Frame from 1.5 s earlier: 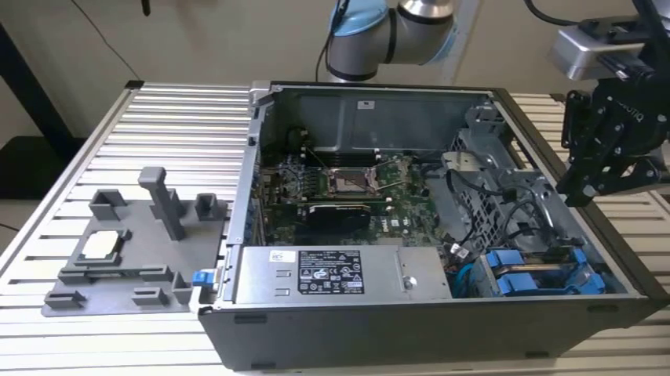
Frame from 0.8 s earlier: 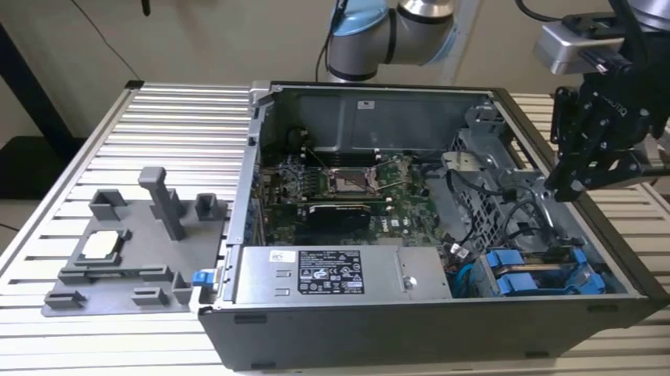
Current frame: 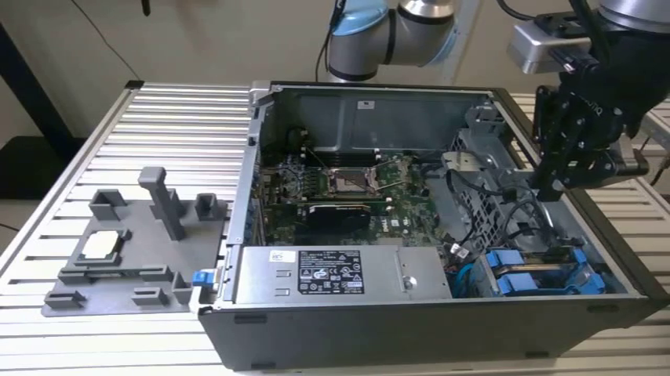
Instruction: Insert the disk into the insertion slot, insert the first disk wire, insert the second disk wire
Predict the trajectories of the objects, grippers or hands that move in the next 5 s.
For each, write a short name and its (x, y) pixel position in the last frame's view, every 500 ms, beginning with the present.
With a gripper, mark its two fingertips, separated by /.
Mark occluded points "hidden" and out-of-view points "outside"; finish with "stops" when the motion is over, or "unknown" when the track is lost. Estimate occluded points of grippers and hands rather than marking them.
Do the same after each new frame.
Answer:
gripper: (538, 188)/(545, 200) (535, 186)/(542, 197) (527, 185)/(535, 197) (519, 185)/(526, 197) (514, 187)/(521, 198) (507, 188)/(515, 199) (502, 191)/(510, 202) (499, 194)/(507, 205) (501, 199)/(510, 210) stops

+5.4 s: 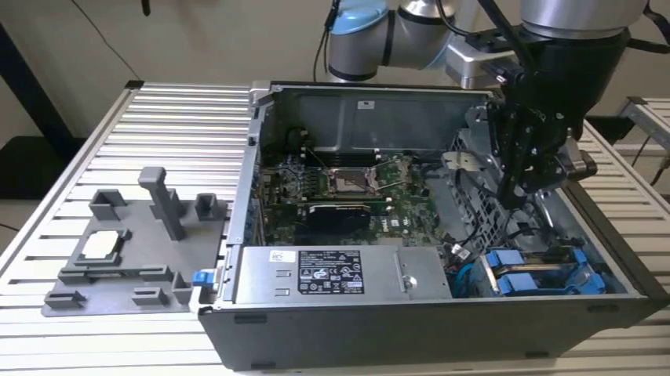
black disk cable: (477, 197) (480, 199) (485, 201) (490, 204) (493, 205) (496, 206) stops
gripper: (507, 202)/(510, 207) (509, 206)/(512, 210) (516, 215)/(519, 219) (524, 224)/(528, 229) (536, 234)/(539, 239) (548, 245)/(552, 249) (552, 248)/(556, 253) (546, 240)/(550, 245) (539, 227)/(542, 232) (537, 224)/(540, 229) (537, 230)/(540, 236)

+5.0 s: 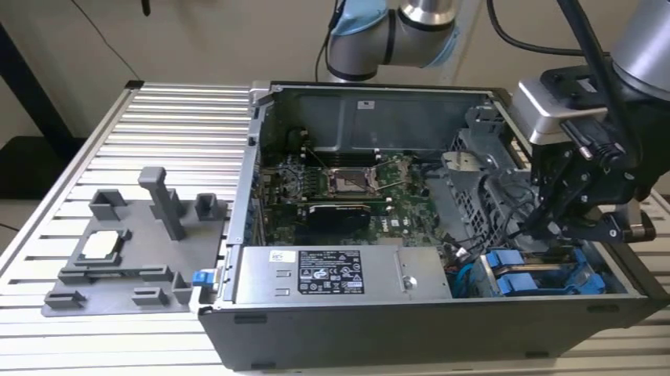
gripper: (537, 230)/(540, 236) (540, 234)/(543, 239) (543, 235)/(546, 240) (540, 230)/(542, 236) (540, 230)/(542, 236) (539, 230)/(542, 235) (539, 234)/(542, 239) (538, 239)/(541, 244) stops

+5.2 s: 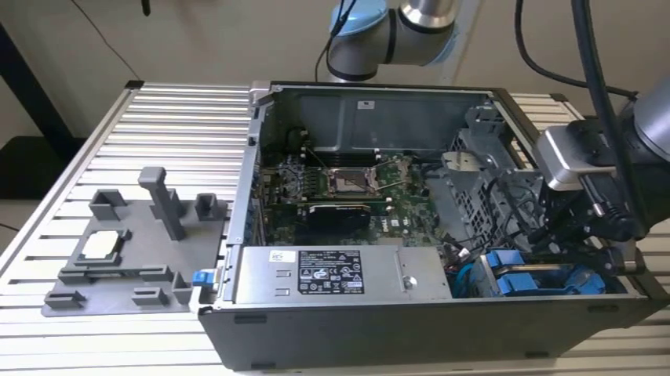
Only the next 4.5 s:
gripper: (538, 245)/(541, 250) (538, 245)/(541, 250) (538, 245)/(540, 251) (538, 246)/(540, 251) (537, 246)/(539, 251) (536, 248)/(538, 253) (535, 248)/(538, 255) (535, 245)/(540, 256) (539, 239)/(544, 251) (548, 229)/(553, 241)

